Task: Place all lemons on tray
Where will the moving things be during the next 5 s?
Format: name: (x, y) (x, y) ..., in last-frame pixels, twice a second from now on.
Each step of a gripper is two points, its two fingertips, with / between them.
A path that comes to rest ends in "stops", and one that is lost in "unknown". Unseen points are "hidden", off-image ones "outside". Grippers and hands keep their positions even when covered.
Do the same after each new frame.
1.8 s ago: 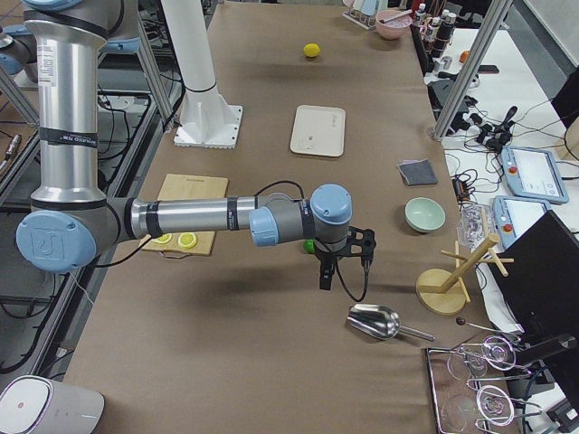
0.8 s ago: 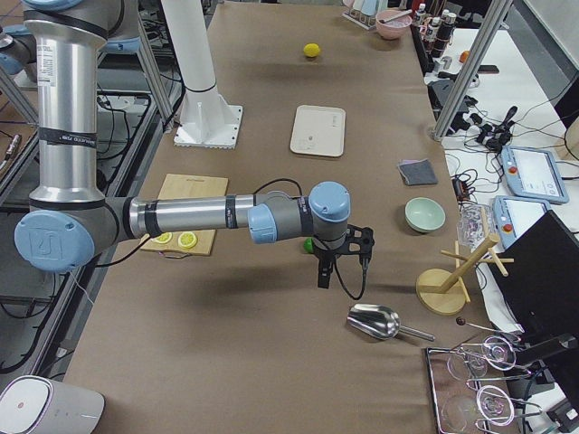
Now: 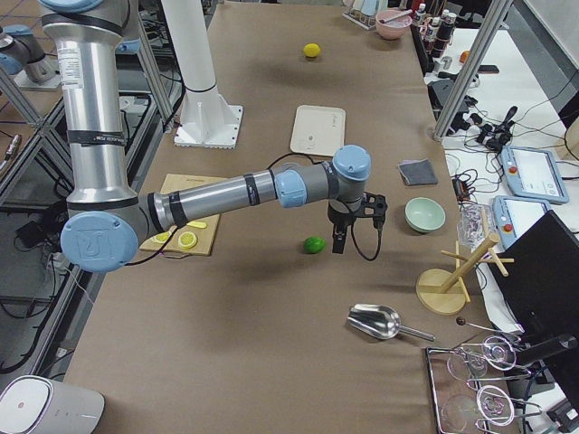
yellow lemon: (311, 51) (311, 51) (311, 51) (311, 51) (311, 51) (311, 51) (311, 51) (315, 48) (320, 45) (325, 42) (334, 44)
green lime: (314, 245) (314, 245) (314, 245) (314, 245) (314, 245) (314, 245) (314, 245) (314, 244) (314, 243) (314, 243) (326, 229)
robot's left gripper: outside (324, 7)/(326, 14) (324, 23)/(326, 31) (321, 33)/(324, 41) (313, 36)/(315, 43) (310, 45)/(311, 51) (310, 50)/(311, 56) (311, 52)/(312, 57) (311, 52)/(311, 57) (323, 43)/(324, 49) (335, 42)/(337, 48)
robot's right gripper: (338, 225)/(336, 251) (339, 223)/(339, 247) (342, 228)/(343, 250) (337, 229)/(338, 250) (332, 232)/(333, 253) (327, 228)/(328, 249) (322, 231)/(323, 252) (317, 232)/(318, 251) (314, 235)/(314, 252) (312, 238)/(312, 251) (324, 229)/(324, 242)

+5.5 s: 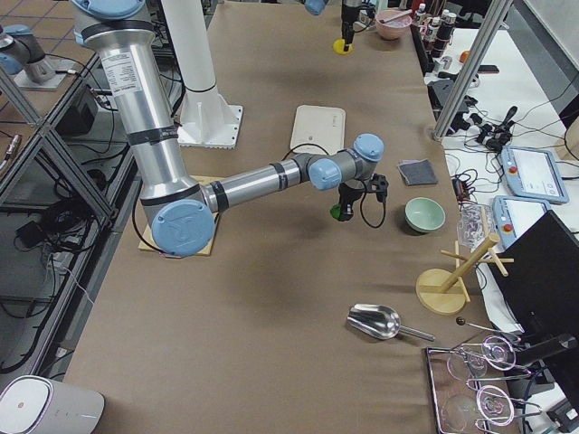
yellow lemon: (342, 47) (337, 60) (330, 74) (322, 89) (313, 104) (311, 111) stops
green lime: (341, 212) (343, 183) (342, 159) (332, 149) (322, 139) stops
robot's left gripper: (341, 47)/(343, 53) (337, 58)/(340, 64) (329, 72)/(332, 78) (320, 87)/(324, 94) (312, 102)/(316, 109) (313, 109)/(316, 116) (312, 106)/(316, 116) (317, 99)/(322, 108) (332, 77)/(338, 84) (343, 47)/(348, 54) (345, 23)/(347, 29)
robot's right gripper: (340, 208)/(341, 220) (348, 179)/(348, 190) (342, 154)/(341, 164) (334, 135)/(333, 145) (322, 134)/(321, 143) (319, 136)/(319, 144) (323, 136)/(323, 145) (331, 127)/(330, 143) (354, 122)/(353, 140) (367, 149)/(370, 169) (365, 195)/(371, 217)

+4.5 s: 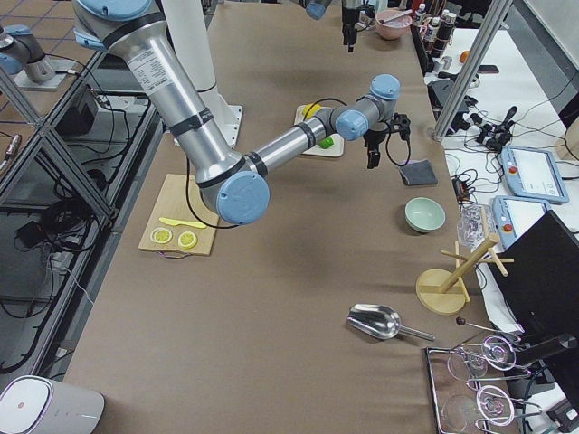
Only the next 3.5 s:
robot's left gripper: (343, 49)/(347, 55) (345, 24)/(347, 30) (331, 7)/(331, 13) outside/(317, 4) outside/(319, 0) stops
robot's right gripper: (366, 148)/(370, 167) (365, 193)/(371, 215) (362, 229)/(365, 256) (350, 263)/(350, 293) (343, 279)/(342, 310) (336, 277)/(333, 308) (332, 272)/(328, 303) (323, 270)/(319, 301)

